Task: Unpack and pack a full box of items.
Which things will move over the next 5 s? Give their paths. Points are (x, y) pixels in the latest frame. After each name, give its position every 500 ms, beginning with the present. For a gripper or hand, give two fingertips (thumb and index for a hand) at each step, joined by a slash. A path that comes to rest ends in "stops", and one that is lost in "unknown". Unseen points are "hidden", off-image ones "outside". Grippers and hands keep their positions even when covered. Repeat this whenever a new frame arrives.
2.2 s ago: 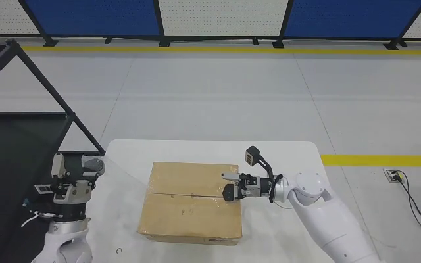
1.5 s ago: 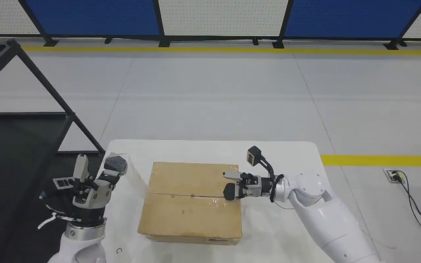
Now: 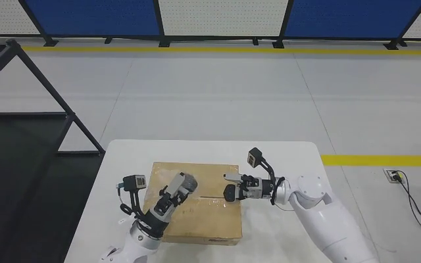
clear tape strip: (167, 183) (177, 186) (186, 191) (190, 198) (193, 203) (195, 207) stops
smartphone: hidden hidden hidden hidden hidden hidden (399, 36) (370, 23) (349, 13) hidden hidden
human hand on the right: outside outside outside outside outside outside (418, 41)/(389, 36) (396, 22)/(363, 25) (380, 7)/(344, 16) outside outside
robot's left gripper: (190, 176)/(180, 175) (204, 182)/(200, 182) (216, 186)/(216, 187) (225, 189)/(228, 189) (225, 186)/(228, 186) (191, 176)/(173, 169) (136, 186)/(105, 162) (139, 192)/(127, 163) (147, 188)/(137, 160) (153, 189)/(146, 163) (155, 190)/(147, 164)
robot's right gripper: (225, 175)/(226, 195) (226, 175)/(226, 195) (232, 172)/(231, 192) (238, 174)/(236, 194) (238, 174)/(236, 194) (235, 175)/(233, 195) (234, 176)/(233, 195) (232, 177)/(232, 196) (230, 177)/(231, 196) (229, 178)/(230, 196) (243, 216)/(244, 209)

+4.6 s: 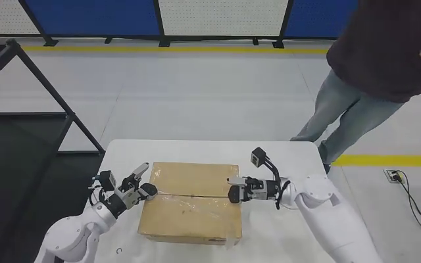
clear tape strip: (195, 210) (195, 210) (195, 210) (195, 210) (196, 210) (196, 210) (197, 209) (198, 206) (199, 201) stops
human hand on the left: outside outside outside (358, 58)/(362, 68) (357, 20)/(377, 35) (370, 21)/(394, 32) (373, 22)/(399, 33) (373, 22)/(399, 33) (372, 22)/(398, 31) (371, 18)/(395, 27) (369, 14)/(391, 23)
robot's right gripper: (229, 179)/(230, 196) (244, 215)/(244, 209) (241, 245)/(246, 210) outside/(251, 218) outside/(248, 219) (220, 256)/(247, 221) (234, 232)/(234, 231) (233, 220)/(233, 220) (233, 206)/(234, 205) (238, 198)/(238, 197) (236, 197)/(237, 197)

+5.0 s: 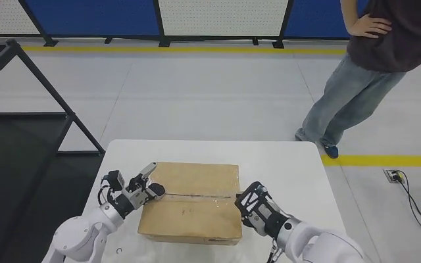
clear tape strip: (200, 200) (200, 201) (200, 202) (200, 203) (200, 204) (200, 204) (200, 204) (200, 204) (199, 199) (198, 195) (195, 193)
human hand on the left: (369, 14)/(391, 23) (359, 5)/(372, 9) (359, 15)/(371, 21) (367, 27)/(380, 35) (399, 54)/(418, 69) (418, 108)/(420, 133) outside outside outside outside outside
robot's left gripper: (161, 189)/(153, 162) (178, 192)/(177, 166) (187, 193)/(189, 167) (189, 193)/(191, 167) (189, 194)/(190, 168) (189, 194)/(189, 169) (189, 195)/(190, 170) (188, 195)/(189, 170) (183, 191)/(180, 165) (176, 188)/(170, 162) (163, 186)/(153, 160)
robot's right gripper: (236, 197)/(237, 197) (237, 199)/(238, 199) (240, 199)/(240, 199) (231, 212)/(259, 185) (234, 226)/(259, 198) (244, 214)/(269, 200) (237, 222)/(265, 210) (243, 207)/(245, 206) (238, 191)/(238, 191) (231, 182)/(231, 182) (225, 178)/(225, 177)

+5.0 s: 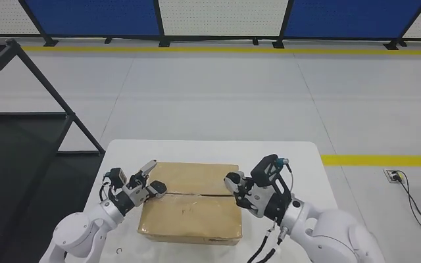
brown cardboard box: (192, 204) (192, 204) (192, 204) (192, 204) (193, 204) (194, 204) (196, 204) (197, 204) stops
clear tape strip: (195, 193) (191, 188) (189, 186) (191, 183) (197, 183) (202, 186) (203, 189) (204, 192) (205, 193) stops
robot's left gripper: (163, 186)/(153, 160) (157, 186)/(145, 160) (155, 187)/(141, 161) (154, 187)/(139, 161) (156, 188)/(143, 161) (158, 187)/(146, 160) (159, 187)/(148, 159) stops
robot's right gripper: (225, 178)/(225, 177) (219, 171)/(219, 171) (217, 169)/(218, 169) (221, 165)/(221, 165) (240, 168)/(241, 168) (247, 173)/(248, 173) (251, 179)/(251, 179) (253, 186)/(253, 186) (254, 188)/(255, 188) (247, 192)/(264, 186) (254, 186)/(278, 180)

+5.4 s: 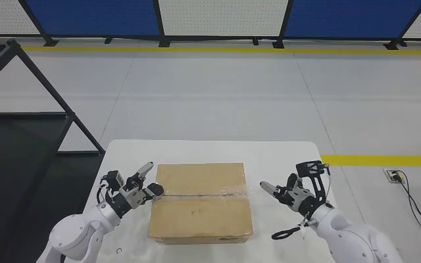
clear tape strip: (205, 197) (205, 203) (206, 202) (207, 200) (208, 197) (208, 188) (206, 187) (204, 184) (201, 182) (202, 179) (206, 179)
robot's right gripper: (261, 184)/(292, 179) (259, 184)/(291, 179) (260, 204)/(282, 201) (254, 212)/(268, 209) (256, 192)/(256, 191) (256, 176)/(256, 176) (253, 169)/(253, 169) (248, 162)/(248, 162) (239, 158)/(240, 158) (235, 152)/(235, 152) (253, 155)/(253, 155)

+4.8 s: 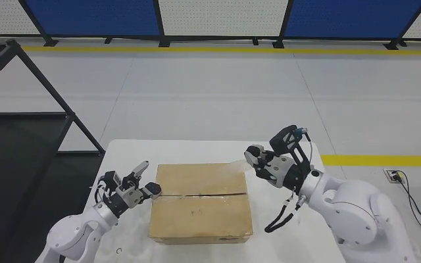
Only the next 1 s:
clear tape strip: (205, 178) (209, 181) (212, 184)
robot's left gripper: (158, 188)/(145, 161) (163, 190)/(152, 162) (166, 192)/(157, 163)
robot's right gripper: (245, 152)/(245, 152) (258, 156)/(258, 156) (260, 161)/(261, 161)

